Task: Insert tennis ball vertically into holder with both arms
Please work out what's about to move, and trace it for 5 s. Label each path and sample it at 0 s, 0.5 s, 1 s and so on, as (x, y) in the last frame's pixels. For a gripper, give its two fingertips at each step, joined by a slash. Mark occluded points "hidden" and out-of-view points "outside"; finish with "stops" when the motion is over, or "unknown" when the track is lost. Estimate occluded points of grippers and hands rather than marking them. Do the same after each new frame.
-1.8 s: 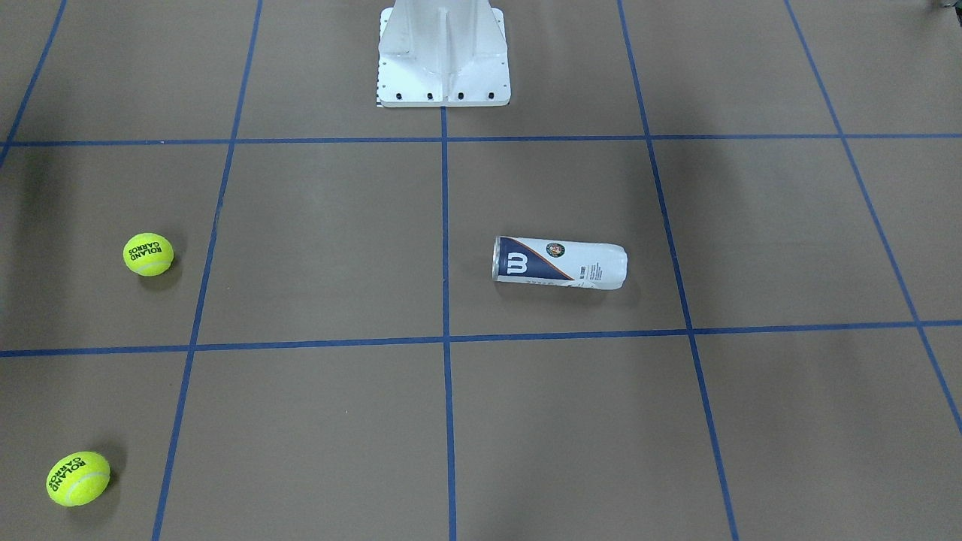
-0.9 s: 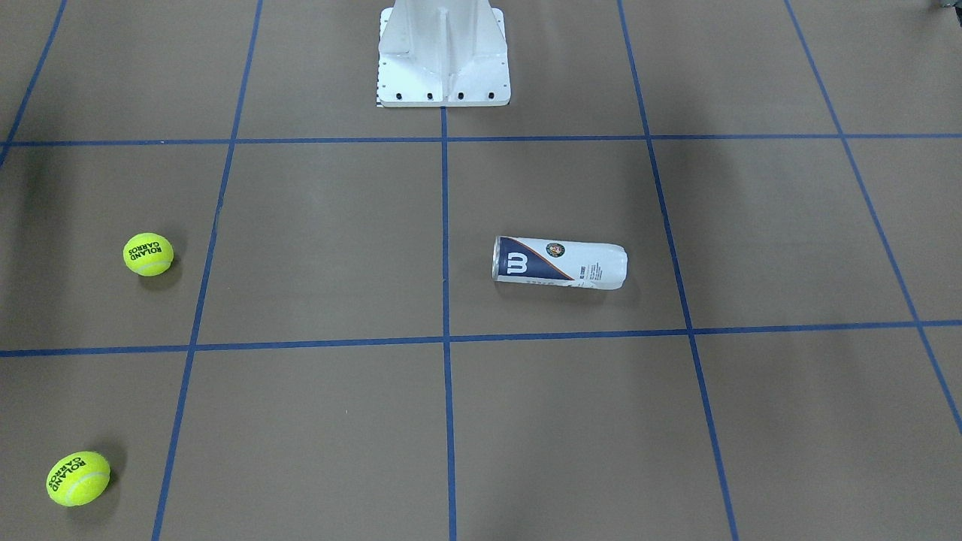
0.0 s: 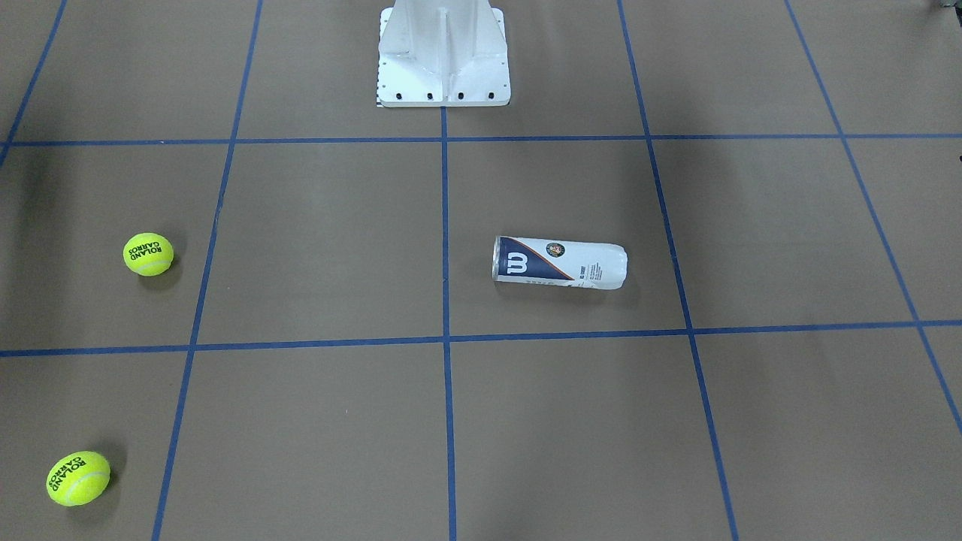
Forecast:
robot's left gripper: outside (946, 193)/(893, 178) (874, 226)/(820, 198) (758, 241)/(708, 200) (630, 243)/(591, 198) (554, 251)/(533, 200) (508, 274)/(503, 225) (490, 271)/(492, 226) (490, 276)/(494, 231) (493, 279)/(497, 235) (497, 286)/(500, 242)

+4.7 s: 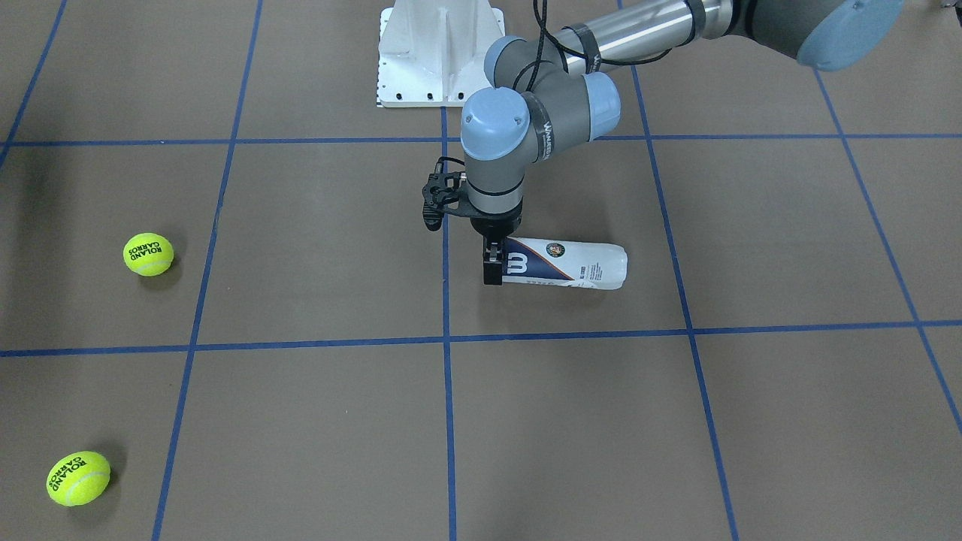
white and navy tennis ball can: (559, 263) (561, 266) (562, 268) (562, 270) (560, 271) (552, 272) (541, 273) (473, 264) (434, 251) (407, 240) (410, 238)
robot's left gripper: (495, 282)/(499, 238) (497, 287)/(500, 244) (493, 294)/(497, 251) (493, 295)/(496, 251) (493, 294)/(495, 252) (490, 292)/(492, 253) (463, 295)/(464, 258) (418, 286)/(408, 246) (385, 260)/(362, 216) (385, 240)/(358, 195) (396, 240)/(370, 196)
robot's right gripper: outside outside outside outside outside outside outside outside outside outside (63, 225)/outside

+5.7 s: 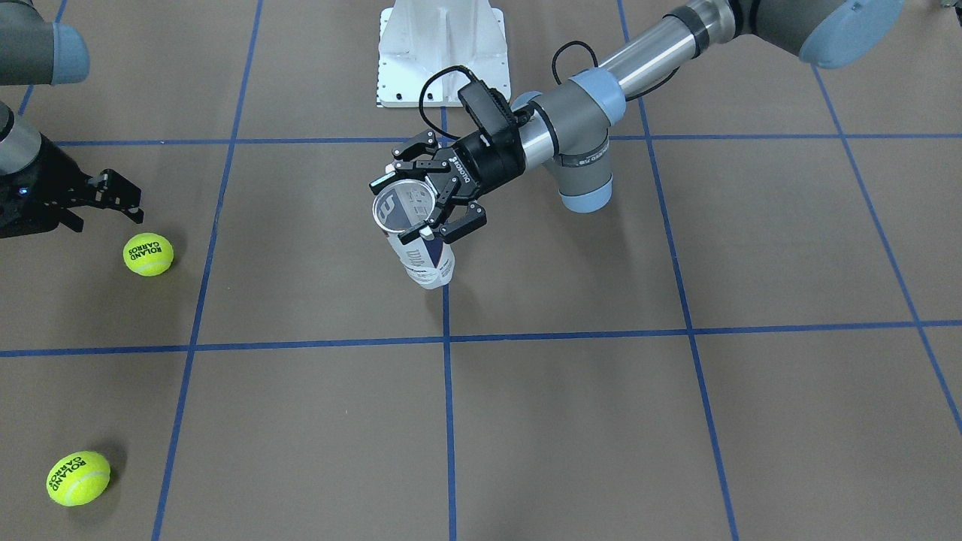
white and navy tennis ball can: (415, 236) (415, 236) (416, 237) (417, 237) (419, 233) (421, 229) (423, 225) (431, 224) stops
yellow tennis ball: (149, 254) (149, 254) (149, 254) (153, 253) (179, 247) (205, 240) (231, 234) (254, 224) (290, 211) (339, 192) (377, 179)
robot's left gripper: (399, 238)/(373, 194) (400, 240)/(375, 196) (400, 240)/(375, 196) (401, 241)/(375, 198) (402, 238)/(377, 194) (410, 234)/(386, 189) (413, 222)/(390, 178) (426, 220)/(404, 177) stops
robot's right gripper: (136, 222)/(79, 230) (170, 238)/(116, 244) (176, 251)/(124, 257) (171, 260)/(124, 266) (175, 258)/(135, 263) (210, 257)/(168, 261) (257, 240)/(212, 243) (290, 227)/(244, 230) (329, 212)/(284, 215) (375, 195)/(329, 199) (406, 183)/(361, 186)

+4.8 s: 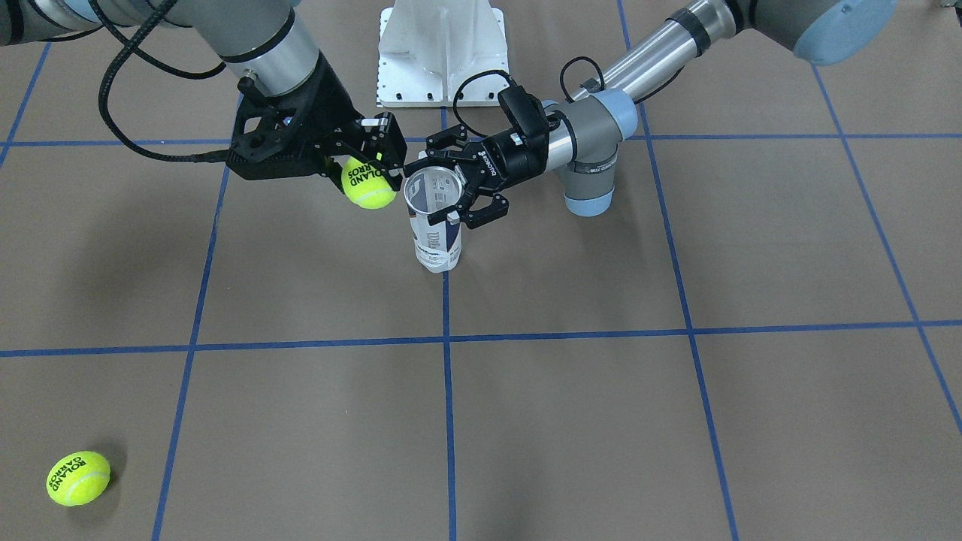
yellow tennis ball: (370, 180) (389, 177) (408, 174) (419, 172) (424, 171) (428, 187) (434, 222) (439, 250) stops
robot's right gripper: (397, 187)/(351, 190) (418, 178)/(373, 181) (439, 179)/(394, 182) (446, 178)/(401, 181) (448, 179)/(404, 182) (451, 179)/(406, 182) (459, 176)/(397, 180) (412, 207)/(349, 206) (216, 345)/(147, 338) (106, 473)/(34, 460) (97, 500)/(29, 485)

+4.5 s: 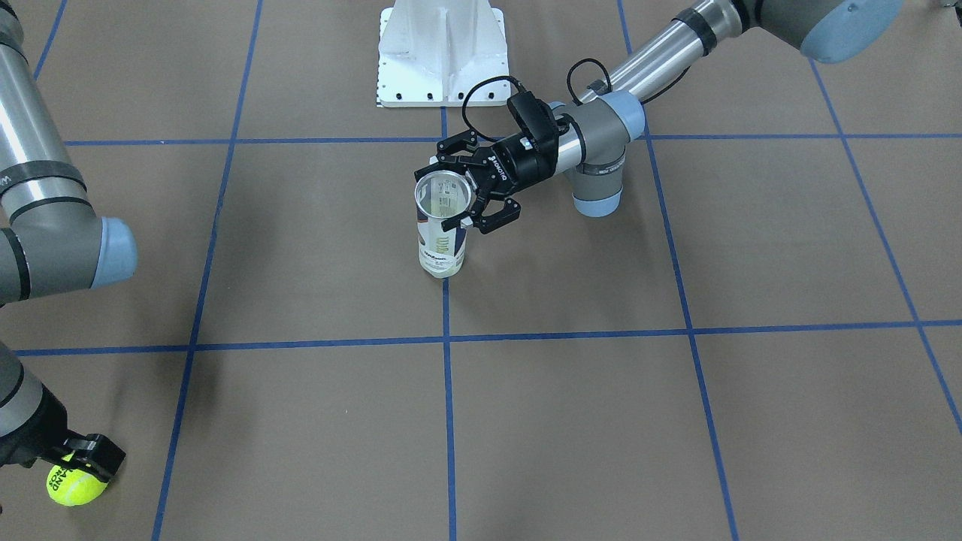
yellow tennis ball: (78, 478) (78, 478) (78, 478) (81, 485) (147, 427) (255, 325) (377, 196) (417, 160) (432, 154) (437, 172) (441, 190)
robot's right gripper: (103, 477)/(32, 464) (98, 500)/(30, 485) (98, 495)/(32, 479) (89, 496)/(40, 485) (132, 499)/(85, 486) (281, 331)/(235, 318) (410, 184)/(367, 177) (444, 161)/(403, 155) (450, 162)/(409, 157) (456, 179)/(415, 175) (462, 179)/(408, 174)

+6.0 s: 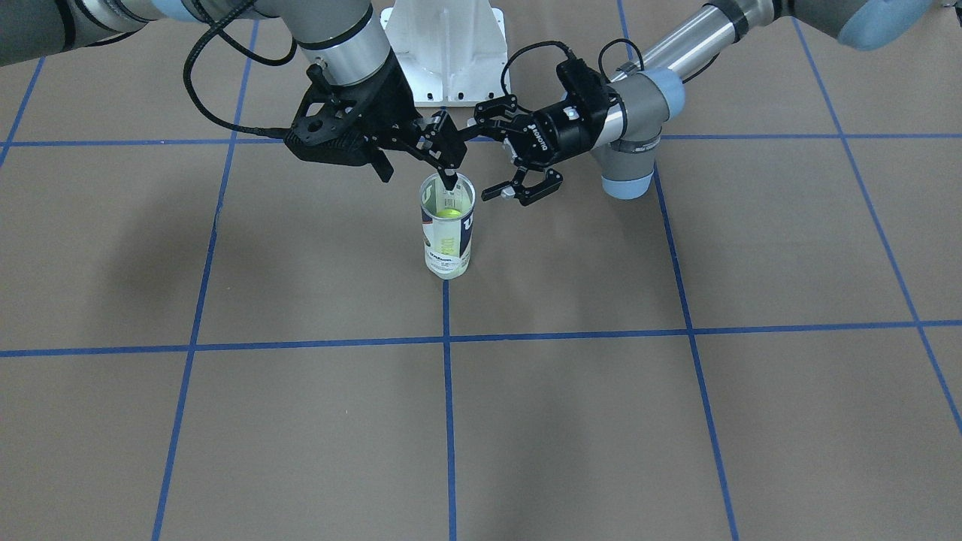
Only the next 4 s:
robot's left gripper: (477, 197)/(450, 145) (594, 216)/(553, 169) (733, 323)/(667, 290) (835, 414)/(758, 393) (928, 399)/(857, 389) outside/(947, 337) outside outside outside
robot's right gripper: (451, 186)/(392, 180) (375, 230)/(315, 222) (245, 282)/(180, 274) (139, 335)/(68, 328) (30, 361)/outside outside outside outside outside

